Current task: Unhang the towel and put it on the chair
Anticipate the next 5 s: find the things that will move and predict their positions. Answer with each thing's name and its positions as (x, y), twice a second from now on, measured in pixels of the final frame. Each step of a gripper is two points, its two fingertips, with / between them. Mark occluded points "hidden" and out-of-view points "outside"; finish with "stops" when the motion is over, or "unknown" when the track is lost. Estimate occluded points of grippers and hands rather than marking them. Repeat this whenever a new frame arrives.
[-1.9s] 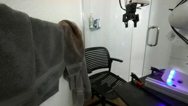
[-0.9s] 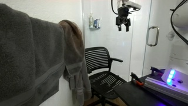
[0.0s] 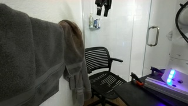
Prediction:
gripper: (105, 16)/(99, 15) (101, 20)/(92, 13) (100, 20)/(88, 10) (97, 22)/(80, 11) (92, 21)/(70, 8) (72, 18)/(54, 3) (64, 29)/(47, 15) (59, 25)/(40, 7) (48, 14)/outside (48, 27)/(28, 8) (35, 33)/(16, 15)

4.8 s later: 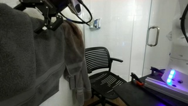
dark grey towel: (29, 56) (29, 56) (29, 56) (29, 56) (29, 55) (29, 55) (30, 50) (32, 40) (69, 27) (105, 13) (130, 8)
gripper: (38, 32)/(18, 13) (31, 31)/(19, 19) (29, 25)/(23, 19) (37, 21)/(27, 12) (35, 23)/(27, 16) (32, 20)/(29, 17) (23, 8)/(22, 8) outside outside outside outside

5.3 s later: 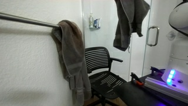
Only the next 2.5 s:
dark grey towel: (128, 19) (118, 33) (109, 42) (106, 44) (102, 61) (98, 78)
gripper: outside (117, 14)/(117, 13) (109, 25)/(109, 24) (107, 30)/(107, 29) (101, 23)/(102, 22) (102, 29)/(103, 25)

